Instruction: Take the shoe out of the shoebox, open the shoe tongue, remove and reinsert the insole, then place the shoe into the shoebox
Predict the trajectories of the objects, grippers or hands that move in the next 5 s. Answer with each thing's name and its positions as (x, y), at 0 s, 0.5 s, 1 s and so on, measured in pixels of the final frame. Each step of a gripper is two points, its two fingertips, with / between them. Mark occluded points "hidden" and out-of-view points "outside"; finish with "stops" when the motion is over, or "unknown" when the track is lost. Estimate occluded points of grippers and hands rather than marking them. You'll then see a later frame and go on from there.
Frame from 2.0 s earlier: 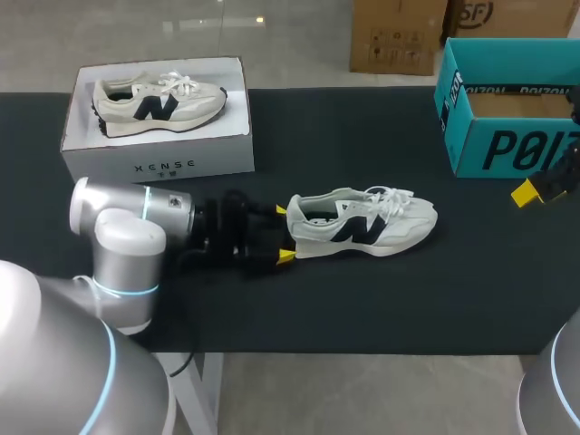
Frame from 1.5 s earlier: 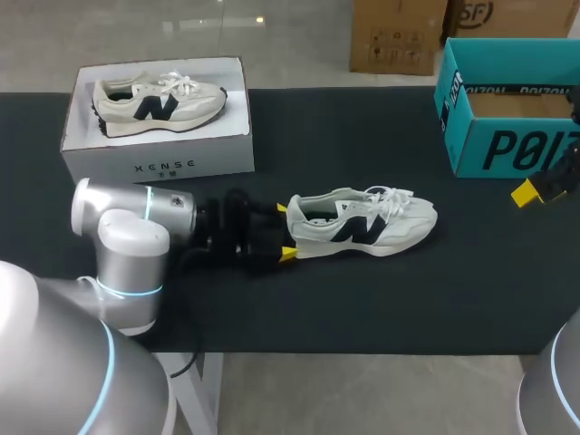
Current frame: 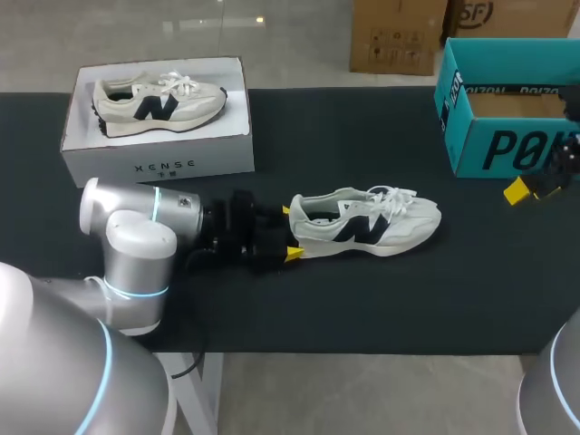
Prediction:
robot's right gripper: (508, 200)/(532, 196) (435, 202)/(481, 193) (385, 223)/(437, 209) (356, 223)/(410, 203) (339, 220)/(393, 196) (304, 219)/(351, 188) (299, 213)/(341, 179) (307, 197)/(352, 174) (319, 191)/(361, 169) (329, 203)/(370, 181) (332, 214)/(370, 191)

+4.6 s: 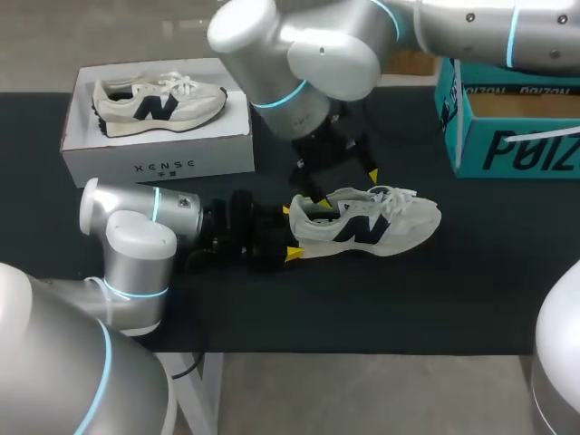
robot's right gripper: (331, 205)/(371, 183) (330, 215)/(367, 191) (329, 220)/(366, 197) (339, 216)/(375, 193) (351, 214)/(387, 193) (355, 210)/(393, 189) (361, 210)/(399, 190) (368, 204)/(379, 198) (385, 198)/(386, 197) (402, 197)/(403, 196) (388, 196)/(412, 186)

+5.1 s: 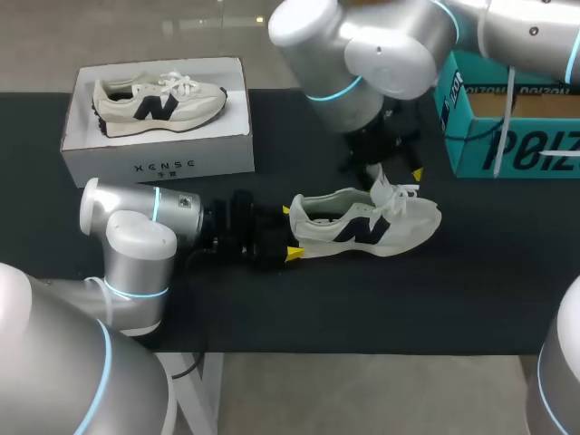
robot's right gripper: (384, 194)/(414, 181) (365, 191)/(406, 166) (372, 222)/(400, 181) (382, 228)/(391, 180) (378, 212)/(384, 182) (365, 201)/(365, 201) (347, 201)/(347, 201) (343, 204)/(343, 204) (349, 200)/(349, 200) (355, 208)/(355, 208) (352, 218)/(352, 218)

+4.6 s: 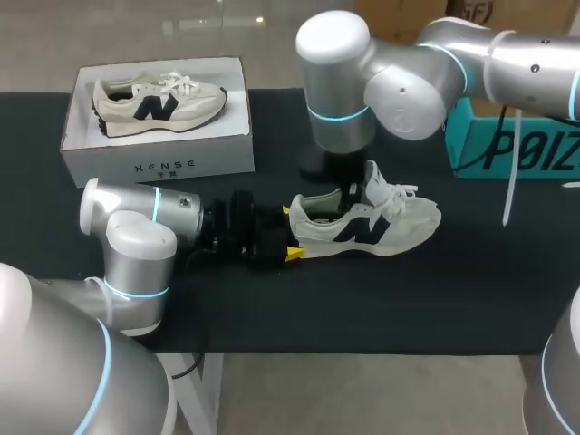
robot's right gripper: (355, 211)/(355, 210) (352, 218)/(352, 218) (352, 223)/(354, 213) (353, 237)/(355, 224) (352, 235)/(352, 235) (356, 231)/(356, 231) (359, 214)/(359, 214) (362, 207)/(362, 207) (354, 214)/(354, 214) (354, 223)/(356, 203) (354, 235)/(356, 215)

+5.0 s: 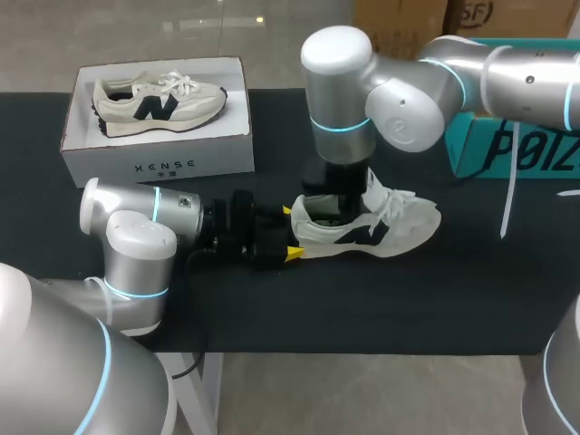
black insole with blue edge: (366, 228) (366, 230) (366, 228) (366, 227) (366, 223) (368, 217) (373, 213) (372, 212) (366, 212) (362, 201) (357, 185)
robot's right gripper: (354, 235)/(356, 215) (353, 239)/(353, 231) (354, 236)/(354, 232) (357, 228)/(357, 227) (357, 212)/(357, 212) (364, 202)/(364, 202) (377, 200)/(377, 199) (368, 198)/(368, 197) (348, 197)/(348, 196) (349, 178)/(349, 177) (351, 161)/(351, 160)

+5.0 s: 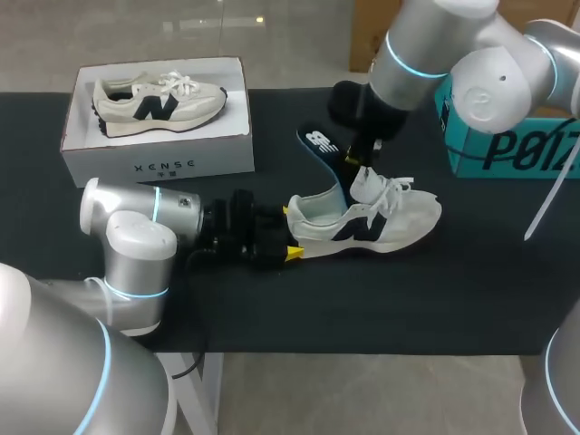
black insole with blue edge: (357, 185) (357, 185) (362, 154) (367, 123) (374, 99) (394, 105) (420, 105) (410, 104) (401, 102) (391, 110) (385, 114)
robot's right gripper: (351, 161)/(351, 160) (350, 161)/(350, 160) (350, 127)/(350, 127) (375, 81)/(375, 81) (381, 84)/(381, 84) (403, 87)/(403, 86) (435, 91)/(435, 91) (418, 81)/(418, 80) (412, 81)/(413, 81) (403, 81)/(403, 80) (391, 96)/(391, 96)

